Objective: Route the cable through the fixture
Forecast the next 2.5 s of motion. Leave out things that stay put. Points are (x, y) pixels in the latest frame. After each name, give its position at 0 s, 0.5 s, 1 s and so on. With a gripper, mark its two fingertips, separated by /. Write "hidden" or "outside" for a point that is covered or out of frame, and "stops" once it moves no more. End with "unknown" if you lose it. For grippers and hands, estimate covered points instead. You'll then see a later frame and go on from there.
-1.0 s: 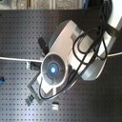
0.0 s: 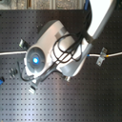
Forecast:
robot's right gripper: (49, 61)/(50, 61) (42, 57)/(43, 57) (41, 53)/(41, 53) (40, 53)/(41, 53) (40, 51)/(40, 50) (40, 51)/(41, 50)

